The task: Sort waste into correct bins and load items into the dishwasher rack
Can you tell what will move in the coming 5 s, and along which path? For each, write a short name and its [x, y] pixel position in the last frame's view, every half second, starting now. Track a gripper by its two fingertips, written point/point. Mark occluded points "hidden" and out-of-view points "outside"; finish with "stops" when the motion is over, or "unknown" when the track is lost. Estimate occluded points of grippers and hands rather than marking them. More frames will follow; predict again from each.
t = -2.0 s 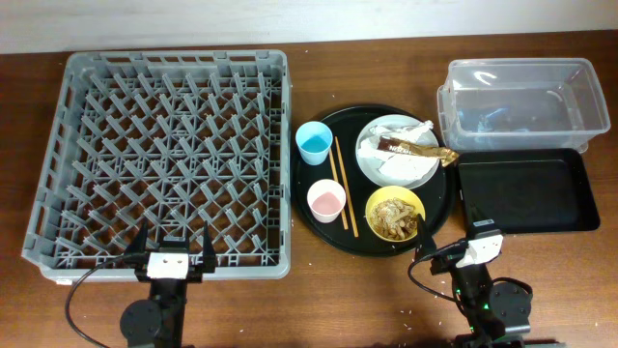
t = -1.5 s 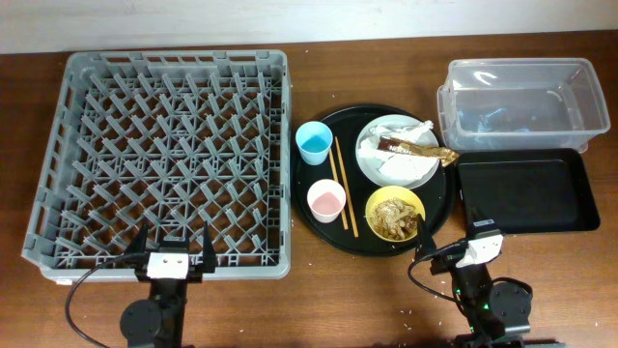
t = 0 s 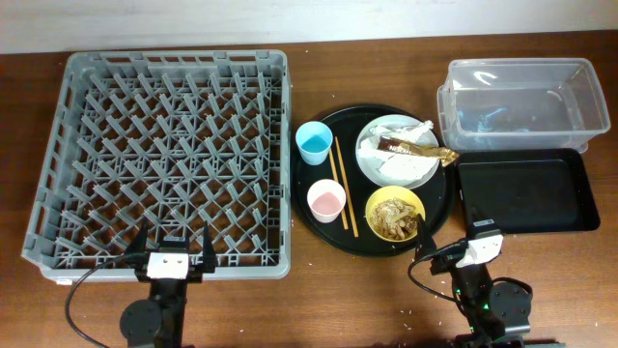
crumpled white napkin: [396, 152] [396, 152] [396, 152] [396, 152] [396, 152] [396, 152] [395, 154] [395, 155] [397, 159] [436, 102] [477, 62]
robot's left gripper: [149, 221]/[204, 223] [149, 221]/[203, 223] [148, 221]/[203, 223] [150, 217]/[205, 220] [142, 198]/[202, 204] [129, 136]/[188, 140] [153, 134]/[202, 135] [156, 137]/[203, 137] stops
robot's right gripper: [420, 215]/[469, 206] [420, 215]/[469, 206] [422, 213]/[471, 205] [438, 201]/[493, 192] [462, 154]/[529, 143] [427, 76]/[484, 65] [406, 89]/[448, 107] [389, 130]/[426, 151] [407, 156]/[407, 156] [409, 91]/[409, 91] [503, 68]/[512, 74]

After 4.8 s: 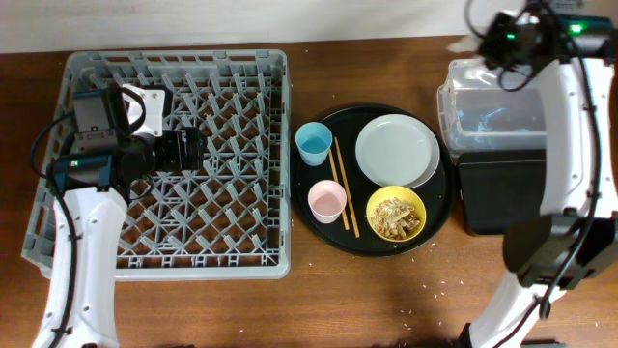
crumpled white napkin: [473, 44] [482, 89] hidden [485, 103] stops
yellow bowl: [396, 214] [396, 214] [396, 214] [396, 214] [402, 212] [419, 188] [455, 159] [492, 156] [511, 162] [518, 159] [532, 166]
food scraps: [394, 218] [394, 218] [394, 218] [394, 218] [401, 217] [418, 193] [456, 165] [497, 171] [514, 191] [511, 198] [510, 200]
robot's right gripper: [499, 50]/[499, 50] [481, 70]/[513, 88] [422, 112]/[458, 123] [367, 184]/[387, 187] [371, 206]/[377, 206] [380, 207]/[380, 207] [442, 140]/[442, 140] [489, 148]/[489, 148] [524, 155]/[524, 156] [536, 151]/[536, 151] [553, 156]/[553, 156]

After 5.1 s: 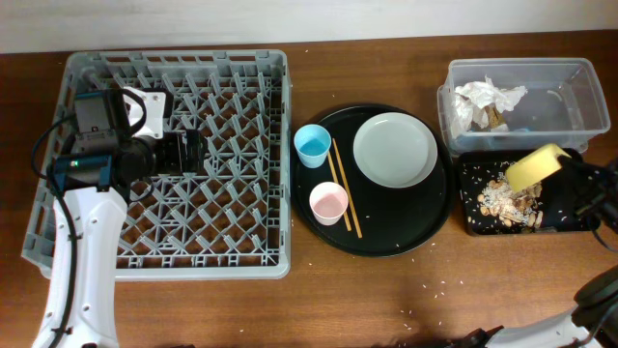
yellow bowl: [535, 167] [529, 169] [529, 170] [532, 168] [553, 162] [506, 176] [454, 189] [409, 203] [398, 211] stops
pink cup: [328, 203] [328, 203] [328, 203] [328, 203] [328, 203] [328, 203] [328, 203] [328, 203] [329, 203] [330, 202] [335, 177]
robot's left gripper: [158, 144]/[205, 144] [158, 144]/[205, 144] [158, 144]/[205, 144] [158, 144]/[205, 144] [158, 144]/[205, 144] [158, 144]/[205, 144] [158, 144]/[205, 144] [158, 144]/[205, 144] [158, 144]/[205, 143] [174, 148]/[215, 144] [190, 165]/[225, 149]
robot's right gripper: [560, 158]/[560, 158] [552, 161]/[552, 161] [550, 162]/[550, 162] [550, 162]/[550, 162] [557, 157]/[557, 157] [488, 152]/[488, 152] [426, 184]/[426, 184] [379, 210]/[381, 210] [340, 191]/[362, 189] [344, 201]/[351, 201] [346, 200]/[346, 200]

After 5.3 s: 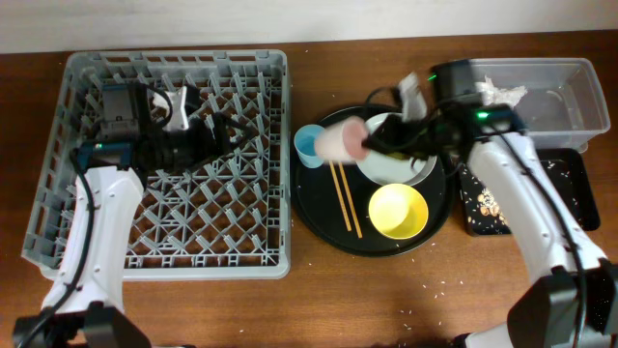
pink cup: [342, 140] [282, 125] [253, 126] [251, 132] [251, 135] [255, 170] [258, 200] [256, 213] [259, 219] stops
blue cup: [312, 146] [312, 146] [312, 146] [312, 146] [312, 146] [312, 146] [312, 146] [312, 146] [312, 146] [318, 138] [328, 105]
robot's left gripper: [223, 147]/[251, 132] [257, 133]/[261, 123] [262, 133]/[262, 125] [263, 133]/[261, 125] [261, 131]/[260, 126] [244, 145]/[263, 136] [243, 188]/[273, 192] [238, 197]/[277, 203] [231, 150]/[273, 150] [208, 145]/[248, 139] [246, 126]/[272, 114]
robot's right gripper: [363, 142]/[363, 142] [303, 124]/[303, 124] [273, 129]/[273, 129] [269, 137]/[269, 137] [267, 137]/[274, 139] [359, 120]/[390, 133] [396, 108]/[441, 110] [373, 111]/[413, 111] [326, 132]/[351, 133] [330, 142]/[330, 142] [350, 97]/[350, 97]

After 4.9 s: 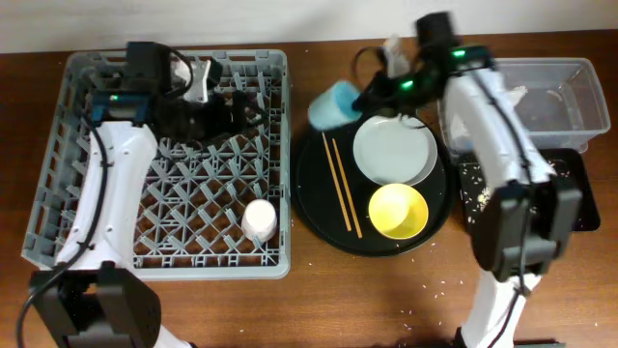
blue cup: [334, 106] [302, 101] [276, 104] [258, 110] [261, 110] [249, 125] [248, 152] [255, 165] stops
robot's left gripper: [233, 131]/[266, 117] [267, 115]/[273, 112] [270, 117]/[276, 113] [270, 113]/[271, 110] [271, 113]/[273, 112] [235, 141]/[258, 137] [240, 167]/[269, 172] [236, 165]/[279, 174] [294, 136]/[330, 146] [362, 180]/[388, 193] [376, 200]/[379, 202]
robot's right gripper: [352, 107]/[352, 107] [307, 98]/[307, 98] [303, 88]/[303, 88] [271, 107]/[271, 107] [264, 105]/[278, 108] [353, 127]/[391, 137] [388, 126]/[434, 133] [389, 127]/[434, 133] [421, 110]/[467, 122] [446, 108]/[493, 124] [447, 110]/[494, 125]

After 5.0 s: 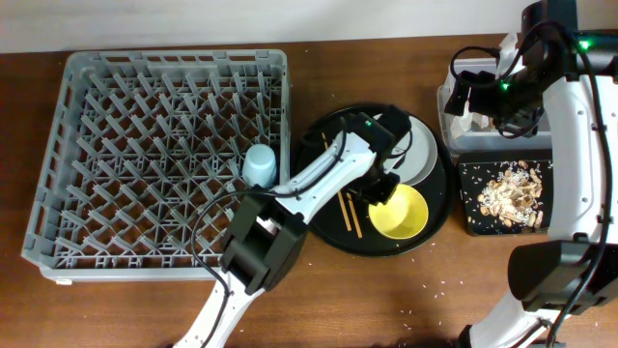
yellow bowl: [398, 211] [359, 170] [296, 125] [233, 79] [251, 93] [257, 100] stops
pale grey plate: [395, 150] [395, 150] [395, 150] [395, 150] [395, 150] [395, 150] [395, 150] [395, 150] [393, 150] [334, 107] [257, 52]
robot's left gripper: [376, 200]/[379, 202] [338, 163]/[338, 163] [226, 61]/[226, 61] [222, 79]/[222, 79] [244, 90]/[260, 97] [287, 99]/[326, 113] [341, 119]/[372, 125] [349, 138]/[365, 140] [361, 144]/[361, 144] [302, 69]/[302, 69] [175, 29]/[175, 29]

